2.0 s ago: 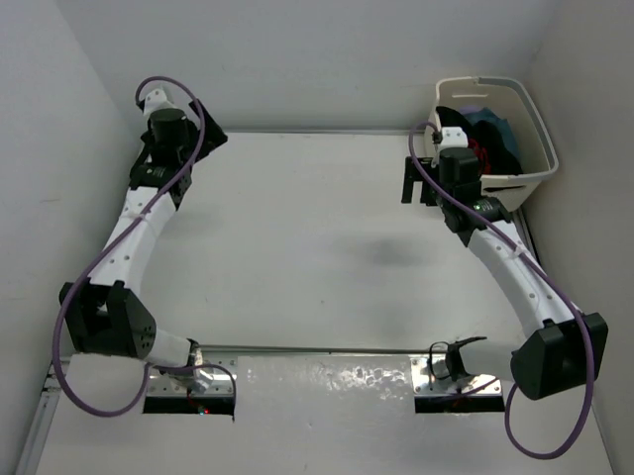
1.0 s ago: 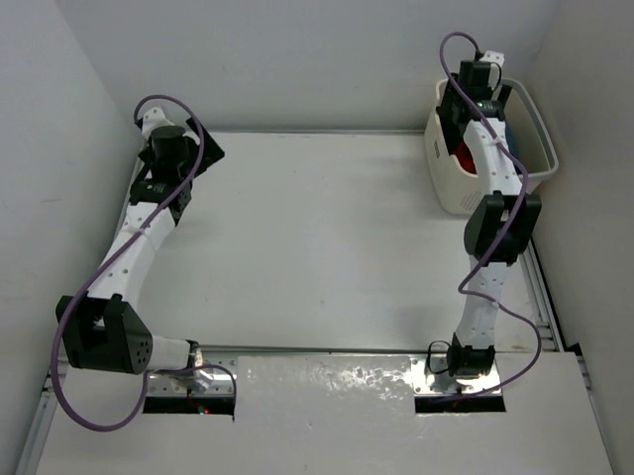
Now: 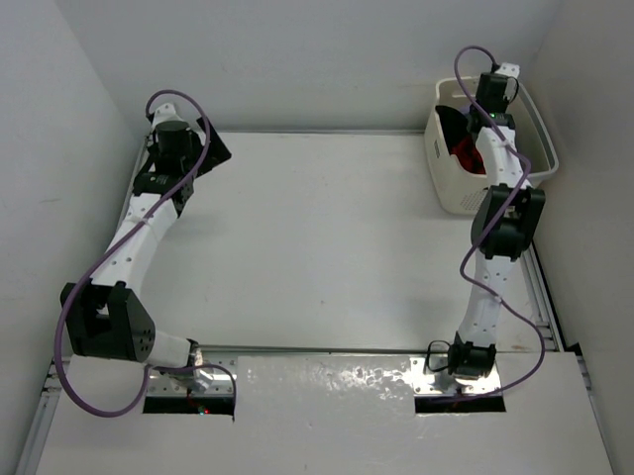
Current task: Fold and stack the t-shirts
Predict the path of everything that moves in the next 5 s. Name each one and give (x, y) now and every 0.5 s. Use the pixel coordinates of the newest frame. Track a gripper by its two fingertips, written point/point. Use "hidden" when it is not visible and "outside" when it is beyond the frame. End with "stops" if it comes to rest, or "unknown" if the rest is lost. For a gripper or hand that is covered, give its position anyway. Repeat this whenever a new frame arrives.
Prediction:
black t-shirt: (480, 140) (479, 117) (428, 70) (361, 91) (330, 200) (307, 280) (308, 281) (312, 271) (323, 217) (315, 160) (288, 177)
robot's left gripper: (190, 163)/(223, 145) (198, 160)/(230, 143) (199, 154)/(230, 137) (173, 127)/(205, 105) (169, 165)/(200, 139) (202, 301)/(228, 273) (209, 331)/(232, 306) (231, 306)/(233, 304) (194, 149)/(196, 148) (108, 101)/(110, 99) (84, 86)/(86, 84)
robot's right gripper: (488, 120)/(490, 120) (508, 58)/(510, 58) outside (391, 40)/(398, 37) (384, 194)/(417, 186) (372, 270)/(402, 260) (365, 285)/(396, 278) (381, 276)/(382, 276) (448, 172)/(449, 172) (534, 90)/(535, 90) (521, 128)/(523, 128)

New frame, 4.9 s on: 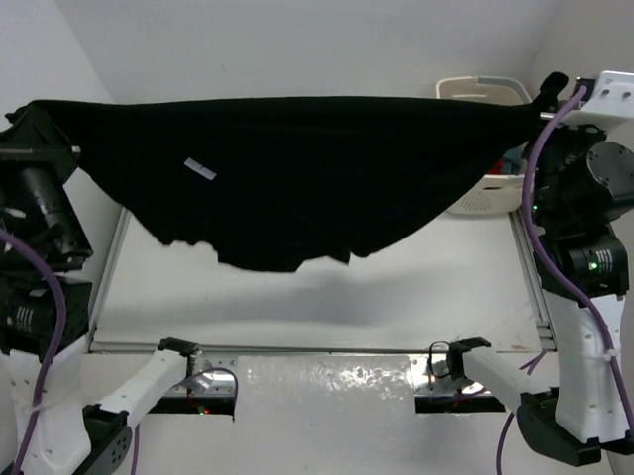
black t-shirt: (287, 171) (289, 202) (291, 233) (292, 246) (292, 246) (297, 238) (307, 227) (306, 228) (304, 228) (297, 223) (293, 231)
robot's left gripper: (48, 99)/(50, 97) (177, 144)/(208, 128) (187, 173)/(218, 154) (215, 274)/(241, 252) (220, 268)/(245, 246) (219, 255)/(245, 234) (207, 255)/(235, 235) (207, 215)/(235, 195) (224, 196)/(250, 180) (226, 169)/(252, 155) (224, 167)/(251, 156)
robot's right gripper: (553, 108)/(554, 108) (425, 226)/(446, 225) (346, 252)/(370, 226) (300, 311)/(299, 277) (296, 292)/(296, 289) (328, 212)/(328, 211) (403, 139)/(431, 126) (344, 161)/(373, 141) (366, 239)/(395, 225) (361, 276)/(389, 264) (355, 274)/(384, 263)

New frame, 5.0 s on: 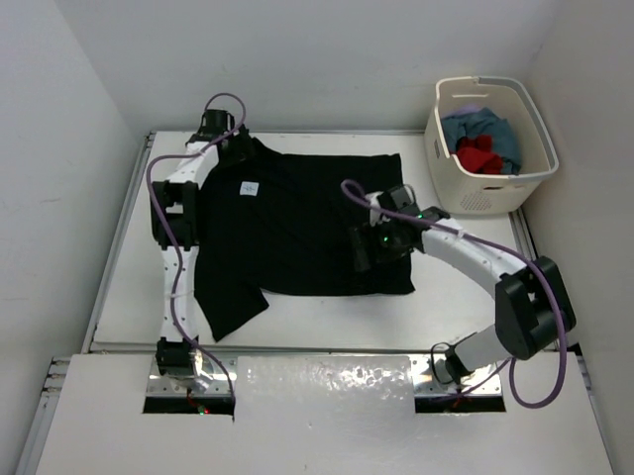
black t-shirt: (292, 232) (289, 231) (288, 231) (289, 231) (289, 232) (289, 232) (294, 229) (302, 212) stops
robot's left gripper: (224, 167)/(251, 157) (206, 201)/(236, 185) (211, 249)/(239, 230) (211, 245)/(239, 226) (207, 244)/(235, 226) (210, 205)/(238, 187) (225, 191)/(252, 178) (235, 165)/(260, 152) (244, 151)/(267, 138) (201, 189)/(230, 167) (212, 331)/(239, 305)
robot's right gripper: (358, 267)/(388, 257) (395, 282)/(429, 280) (396, 287)/(413, 285) (395, 283)/(395, 283) (407, 290)/(444, 297) (367, 231)/(399, 229) (359, 202)/(389, 202) (376, 182)/(404, 184) (376, 183)/(404, 179) (371, 206)/(404, 197) (402, 253)/(438, 254)

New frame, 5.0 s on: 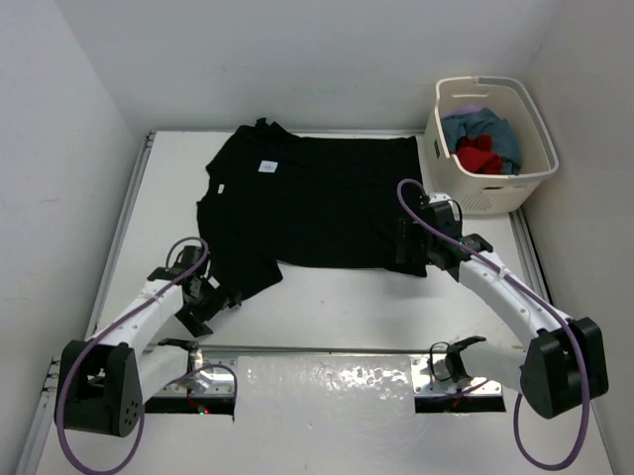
black t-shirt: (304, 208) (304, 208) (304, 208) (304, 208) (304, 208) (306, 213) (312, 222) (323, 230) (324, 220) (324, 208) (324, 205)
robot's left gripper: (212, 331)/(239, 305) (218, 318)/(243, 293) (221, 313)/(240, 294) (239, 299)/(240, 298) (234, 303)/(236, 302) (231, 306)/(232, 305) (229, 312)/(230, 310) (244, 293)/(245, 292) (263, 219)/(265, 218) (253, 181)/(254, 180) (259, 172)/(260, 172)
robot's right gripper: (402, 253)/(438, 254) (404, 256)/(440, 257) (410, 255)/(446, 257) (411, 270)/(444, 272) (414, 273)/(430, 277) (413, 266)/(422, 268) (420, 296)/(421, 296) (423, 307)/(424, 308) (418, 264)/(419, 264) (431, 247)/(432, 247) (430, 235)/(433, 235)

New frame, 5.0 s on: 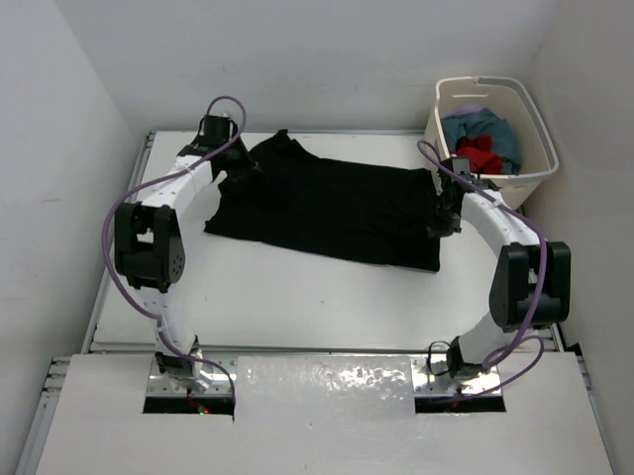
black t-shirt: (324, 205) (324, 206) (324, 206) (324, 206) (323, 206) (316, 212) (307, 237) (304, 259) stops
robot's left gripper: (259, 171)/(260, 171) (247, 172)/(274, 158) (241, 198)/(269, 184) (240, 224)/(267, 210) (239, 225)/(265, 210) (233, 230)/(259, 214) (218, 279)/(243, 255) (194, 268)/(220, 242) (203, 193)/(229, 175) (208, 189)/(230, 181) (219, 193)/(225, 191)
robot's right gripper: (431, 236)/(433, 236) (418, 227)/(443, 231) (393, 237)/(425, 242) (395, 228)/(426, 233) (388, 227)/(420, 229) (389, 259)/(422, 261) (390, 265)/(422, 265) (388, 254)/(420, 253) (379, 186)/(412, 186) stops

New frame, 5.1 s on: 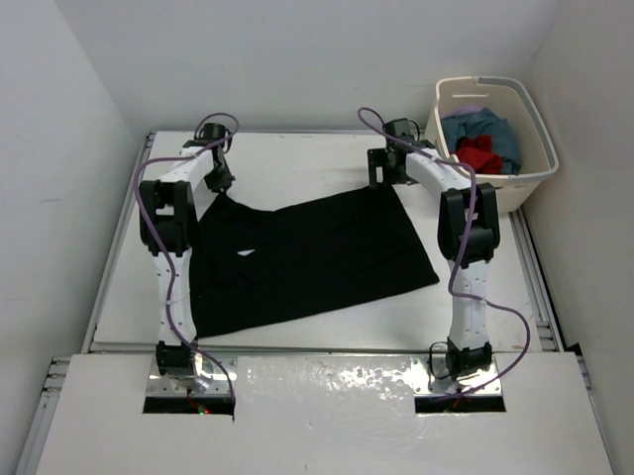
black t-shirt: (302, 259) (302, 259) (302, 259) (302, 259) (302, 258) (302, 258) (302, 258) (302, 258) (301, 258) (304, 264) (312, 274)
robot's left gripper: (221, 192)/(224, 191) (220, 187)/(222, 187) (218, 187)/(219, 187) (214, 196)/(215, 195) (204, 212)/(222, 200) (201, 207)/(217, 197) (208, 203)/(214, 200) (209, 199)/(211, 198) (202, 191)/(203, 190) (195, 232)/(196, 231) (208, 293)/(210, 291)
robot's right gripper: (377, 186)/(408, 183) (366, 178)/(395, 179) (380, 180)/(388, 181) (392, 183)/(393, 183) (395, 181)/(396, 181) (390, 177)/(391, 177) (392, 179)/(392, 179) (394, 180)/(395, 180) (395, 180)/(396, 180) (407, 184)/(408, 184) (412, 202)/(413, 202)

